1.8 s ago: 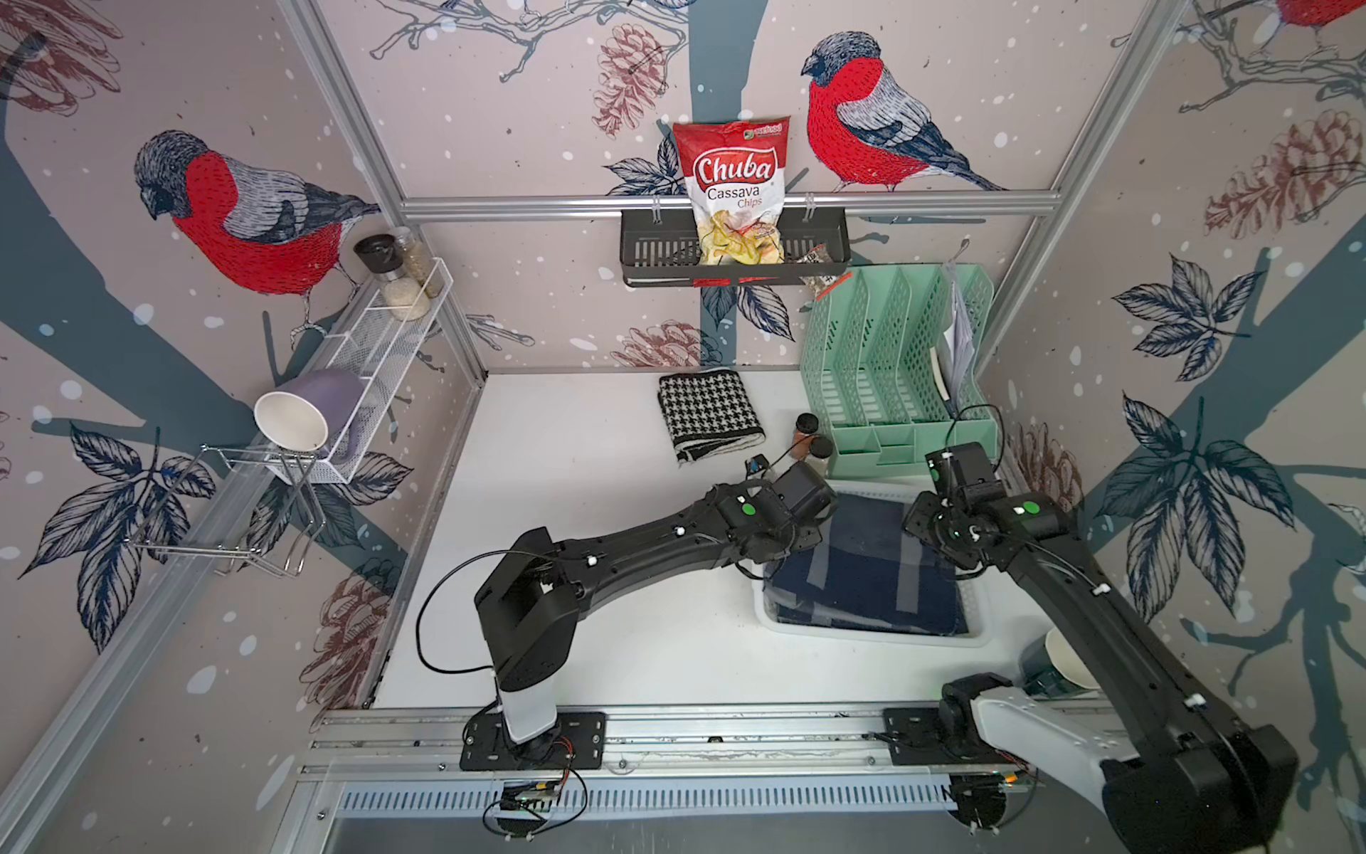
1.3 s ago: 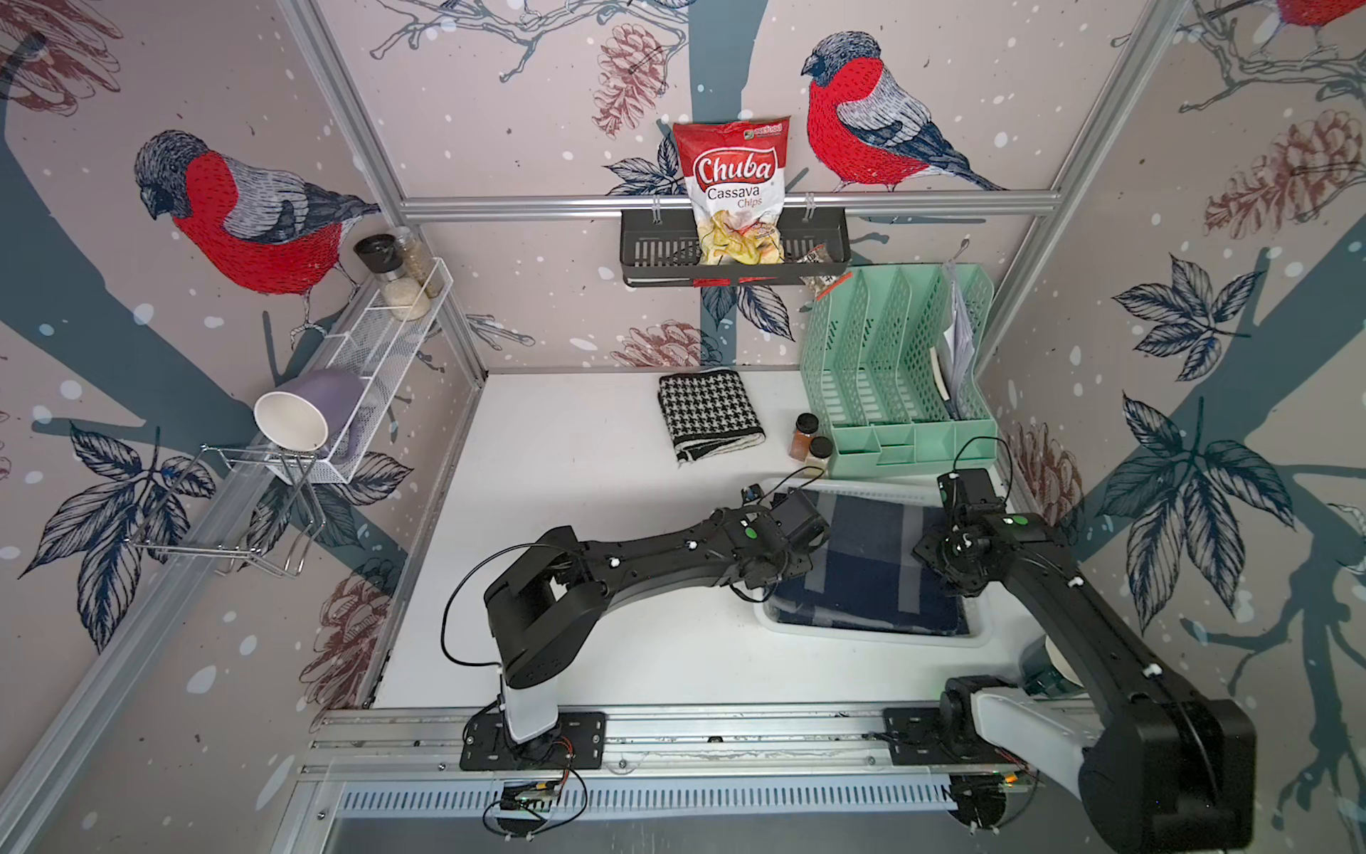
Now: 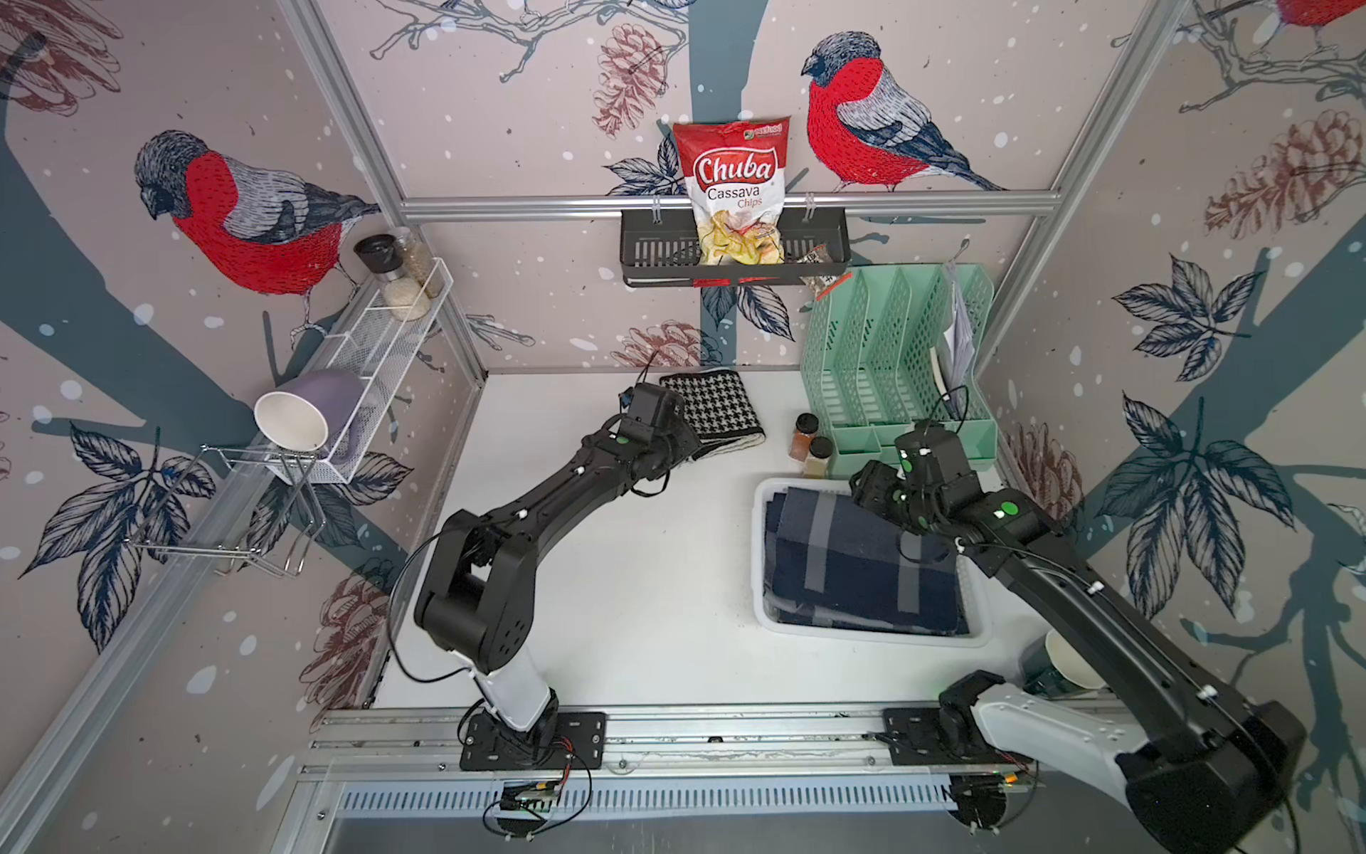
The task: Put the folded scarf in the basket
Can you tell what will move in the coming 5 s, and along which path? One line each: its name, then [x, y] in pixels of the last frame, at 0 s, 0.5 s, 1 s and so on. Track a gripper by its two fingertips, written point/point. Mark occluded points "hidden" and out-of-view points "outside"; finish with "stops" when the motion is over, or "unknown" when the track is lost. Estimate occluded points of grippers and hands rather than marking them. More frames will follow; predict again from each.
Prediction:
black and white houndstooth scarf: [709, 414] [709, 414] [705, 417] [687, 435] [655, 477] [634, 519] [630, 539] [629, 541] [628, 533] stops
robot's left gripper: [674, 452]/[697, 435] [665, 417]/[683, 403] [674, 418]/[675, 418] [650, 447]/[651, 446] [617, 496]/[617, 495] [600, 544]/[600, 542] [607, 582]/[609, 571] [616, 559]/[622, 525] [556, 545]/[575, 498] [529, 557]/[557, 516] [559, 565]/[581, 534]
robot's right gripper: [851, 480]/[884, 496] [845, 482]/[877, 497] [842, 487]/[874, 502] [820, 494]/[852, 506] [789, 507]/[822, 514] [735, 523]/[768, 524] [671, 544]/[716, 546] [647, 550]/[695, 568] [639, 540]/[682, 562] [645, 469]/[679, 487] [643, 500]/[681, 511]

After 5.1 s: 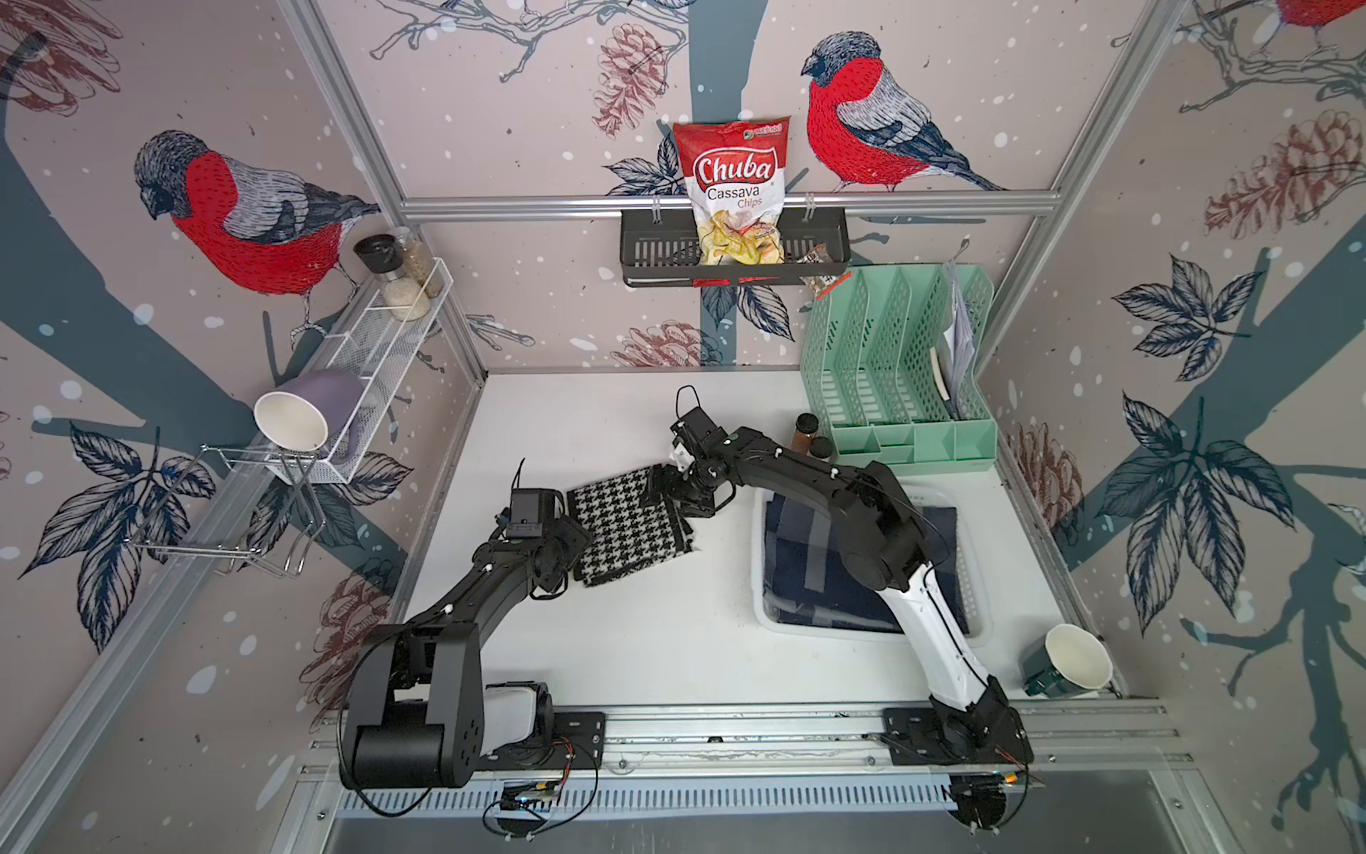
black and white houndstooth scarf: [628, 523] [628, 523] [634, 523] [642, 512] [687, 508] [732, 504] [804, 525] [864, 547] [867, 556] stops
robot's left gripper: [564, 566]/[585, 536] [583, 549]/[591, 537] [597, 538]/[598, 536] [607, 519]/[609, 517] [638, 511]/[640, 509] [700, 500]/[702, 498] [797, 523]/[800, 522] [827, 540]/[830, 539] [827, 554]/[830, 552] [811, 561]/[820, 557] [798, 566]/[818, 556]
robot's right gripper: [640, 504]/[677, 514] [637, 512]/[666, 519] [655, 516]/[657, 516] [661, 505]/[666, 506] [693, 505]/[698, 507] [751, 500]/[756, 502] [853, 533]/[858, 536] [888, 544]/[894, 547] [892, 560]/[898, 563] [892, 552]/[916, 567] [914, 542]/[943, 563]

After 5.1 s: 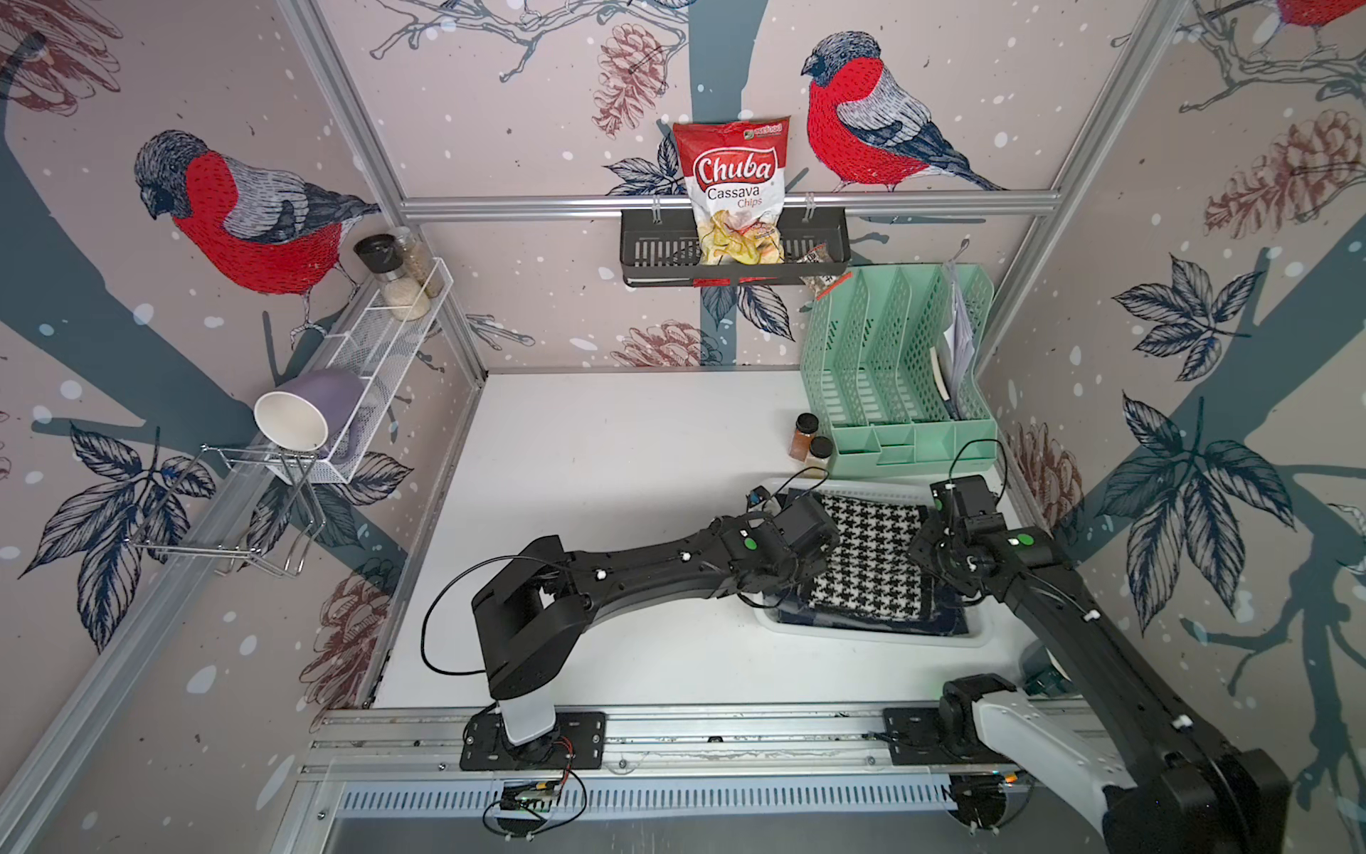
black and white houndstooth scarf: [869, 557] [869, 557] [865, 557] [832, 554] [798, 551] stops
navy and grey plaid scarf: [864, 564] [864, 564] [863, 564] [830, 559] [798, 557] stops
white plastic basket: [867, 562] [867, 562] [865, 562] [832, 558] [800, 556] stops
robot's left gripper: [797, 566]/[818, 556] [786, 543]/[816, 529] [738, 541]/[772, 531] [719, 550]/[741, 544] [661, 553]/[698, 542] [611, 497]/[662, 476] [517, 509]/[568, 478] [486, 518]/[534, 491] [511, 498]/[562, 484] [512, 490]/[563, 476] [508, 484]/[559, 469]
robot's right gripper: [916, 549]/[941, 566] [910, 529]/[943, 553] [928, 496]/[976, 531] [940, 491]/[990, 532] [917, 477]/[966, 513] [955, 452]/[1002, 493] [932, 481]/[984, 509] [921, 482]/[975, 501] [922, 474]/[976, 494] stops

